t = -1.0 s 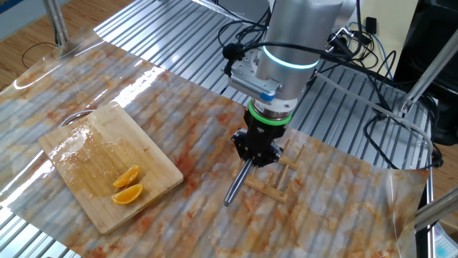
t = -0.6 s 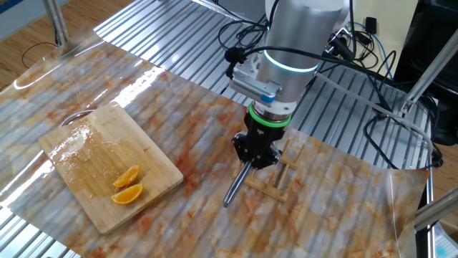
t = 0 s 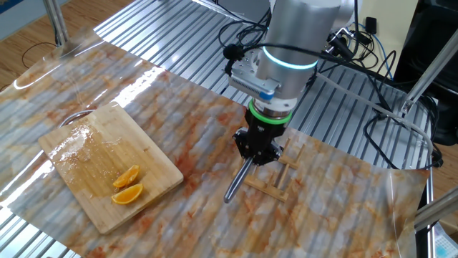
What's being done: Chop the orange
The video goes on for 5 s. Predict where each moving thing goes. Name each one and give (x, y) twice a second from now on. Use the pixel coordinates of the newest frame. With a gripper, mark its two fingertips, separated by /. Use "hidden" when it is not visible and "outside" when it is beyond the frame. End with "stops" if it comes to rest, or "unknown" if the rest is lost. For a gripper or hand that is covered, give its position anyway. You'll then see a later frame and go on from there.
gripper: (252, 167)/(252, 166) (255, 160)/(254, 160) (255, 164)/(254, 164) (258, 160)/(257, 160) (255, 166)/(255, 166) (253, 172)/(252, 172) (256, 166)/(254, 165) (261, 167)/(249, 158) (267, 171)/(241, 152) (268, 164)/(241, 142) (254, 160)/(230, 141)

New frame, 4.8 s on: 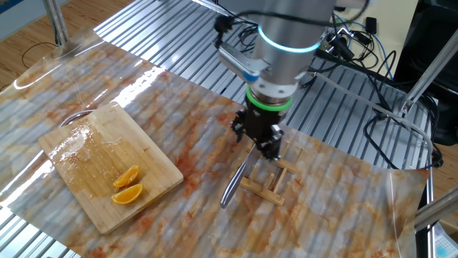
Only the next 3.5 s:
gripper: (263, 160)/(239, 140) (238, 164)/(215, 147) (212, 164)/(196, 154) (195, 167)/(190, 164) (191, 166)/(191, 166) stops

